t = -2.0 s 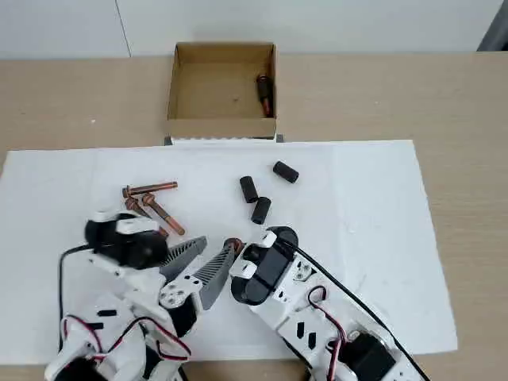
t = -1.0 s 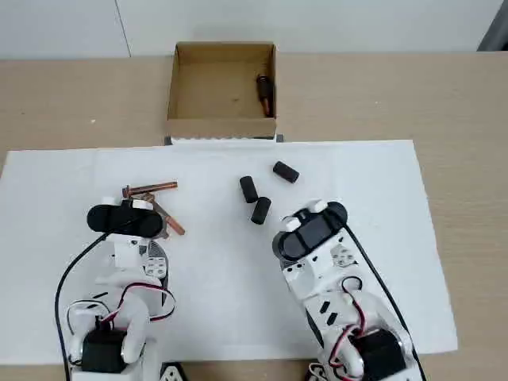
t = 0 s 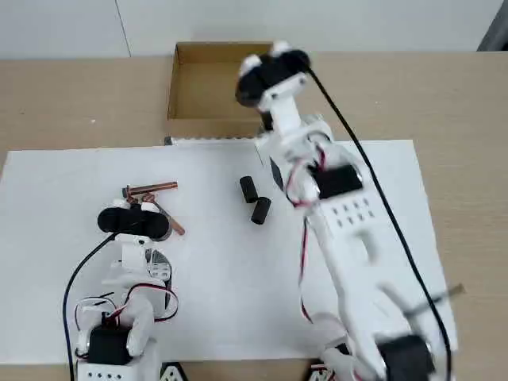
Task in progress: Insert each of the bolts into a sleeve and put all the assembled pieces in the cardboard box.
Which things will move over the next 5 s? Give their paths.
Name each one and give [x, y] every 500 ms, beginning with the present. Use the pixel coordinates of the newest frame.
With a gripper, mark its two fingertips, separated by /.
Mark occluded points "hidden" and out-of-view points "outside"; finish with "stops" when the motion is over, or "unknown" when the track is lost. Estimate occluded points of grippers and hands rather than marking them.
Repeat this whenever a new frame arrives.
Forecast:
black sleeve: [268, 120] hidden hidden hidden hidden hidden hidden hidden hidden [253, 88] [253, 88]
right gripper: [262, 125]/[277, 117] [241, 101]/[254, 92] [233, 94]/[248, 81] [233, 96]/[253, 79] [239, 105]/[260, 89] [247, 118]/[267, 107] [256, 131]/[275, 124] [264, 150]/[284, 142] [271, 166]/[294, 155] [275, 172]/[299, 161] [279, 179]/[296, 167]

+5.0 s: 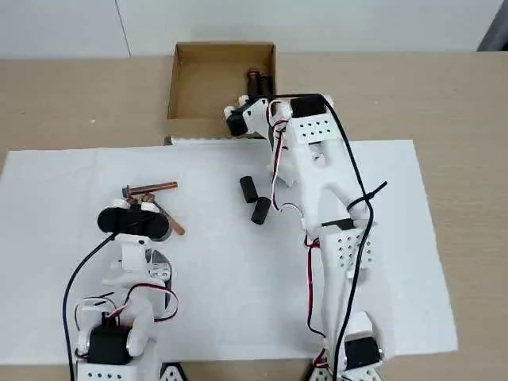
left gripper: [148, 225]/[157, 225] [148, 225]/[157, 225] [148, 225]/[157, 225] [148, 225]/[157, 225] [148, 225]/[157, 225] [142, 223]/[150, 222] [130, 220]/[139, 218] [124, 205]/[133, 202] [119, 188]/[129, 183] [132, 212]/[151, 174] [121, 212]/[151, 176]
right gripper: [279, 179]/[296, 167] [279, 177]/[292, 165] [279, 177]/[292, 165] [281, 174]/[293, 162] [284, 158]/[298, 148] [310, 178]/[325, 173] [349, 228]/[364, 227] [372, 243]/[388, 245] [391, 249]/[407, 253] stops

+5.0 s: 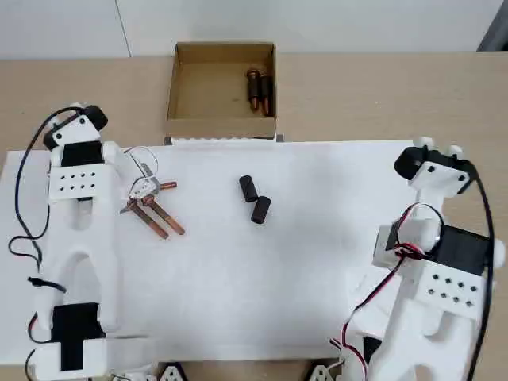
copper bolt: [147, 218] [147, 218] [146, 219] [143, 221] [145, 220] [158, 209] [161, 208] [164, 207] [171, 206] [185, 206] [200, 205]
left gripper: [121, 212]/[151, 176] [124, 214]/[149, 181] [125, 216]/[147, 188] [121, 219]/[142, 201] [129, 213]/[143, 202] [145, 199]/[158, 192] [146, 196]/[161, 190] [147, 194]/[163, 188] [153, 192]/[170, 187] [167, 193]/[184, 188] [180, 193]/[198, 188]
right gripper: [392, 249]/[408, 253] [392, 249]/[408, 253] [392, 249]/[408, 253] [392, 249]/[408, 253] [392, 248]/[408, 252] [390, 243]/[406, 247] [378, 232]/[394, 234] [366, 222]/[383, 221] [343, 219]/[360, 216] [304, 230]/[320, 224] [265, 241]/[280, 231]

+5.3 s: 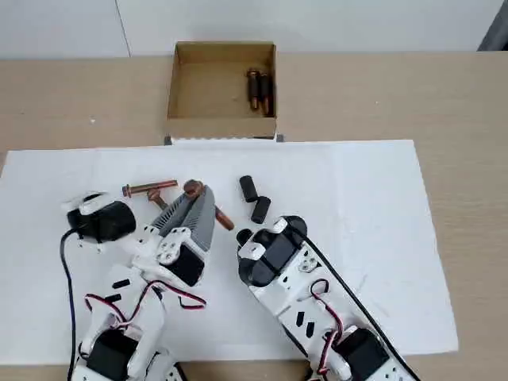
black sleeve: [248, 240] [247, 238] [247, 238] hidden hidden hidden hidden [324, 203] [308, 147] [281, 83] [243, 77]
copper bolt: [209, 205] [227, 220] [237, 232] [243, 239] hidden [275, 222] [301, 218] [324, 201] [308, 145] [281, 82] [243, 76]
left gripper: [188, 194]/[206, 188] [207, 205]/[224, 201] [220, 223]/[238, 220] [226, 231]/[247, 237] [217, 217]/[247, 230] [180, 204]/[200, 207] [152, 211]/[161, 210] [142, 220]/[151, 219] stops
right gripper: [242, 247]/[256, 236] [240, 244]/[255, 233] [240, 246]/[254, 235] [240, 247]/[254, 236] [240, 248]/[255, 237] [257, 237]/[271, 227] [294, 224]/[310, 216] [316, 207]/[333, 201] [300, 151]/[317, 146] [273, 87]/[289, 84] [237, 82]/[252, 77]

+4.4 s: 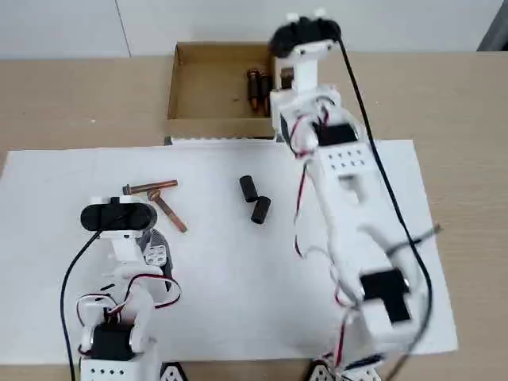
black sleeve: [288, 84] [250, 78] [232, 85] hidden hidden [242, 102] hidden hidden [242, 102] stops
copper bolt: [288, 83] [250, 77] [232, 84] [234, 102] hidden [242, 100] hidden [242, 100] stops
right gripper: [280, 88]/[297, 85] [244, 83]/[259, 78] [226, 90]/[241, 85] [223, 94]/[247, 86] [230, 107]/[251, 99] [239, 136]/[259, 131] [230, 164]/[253, 159] [234, 182]/[258, 177] [238, 192]/[260, 185] [242, 194]/[258, 188] [252, 177]/[266, 173]

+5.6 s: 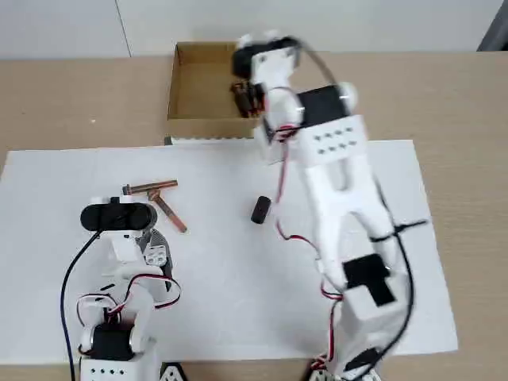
black sleeve: hidden hidden hidden [362, 235] [365, 234] [372, 235] [379, 237] [379, 237] [379, 237] [386, 229] [393, 222]
copper bolt: [167, 210] [167, 210] [167, 210] [167, 210] [167, 210] [167, 210] [167, 210] [167, 210] [167, 210] [181, 194] [194, 177]
left gripper: [142, 220]/[151, 219] [136, 221]/[145, 220] [129, 225]/[138, 223] [119, 219]/[129, 215] [126, 200]/[137, 194] [138, 200]/[154, 190] [147, 204]/[169, 191] [150, 208]/[171, 197] [154, 207]/[169, 198] [169, 186]/[182, 179] [183, 165]/[196, 160]
right gripper: [270, 146]/[285, 142] [316, 199]/[332, 198] [352, 240]/[369, 241] [354, 236]/[371, 239] [356, 235]/[373, 238] [363, 236]/[380, 240] [370, 237]/[387, 241] [370, 237]/[387, 241] [370, 237]/[387, 241] [376, 232]/[394, 237] [382, 227]/[401, 233]

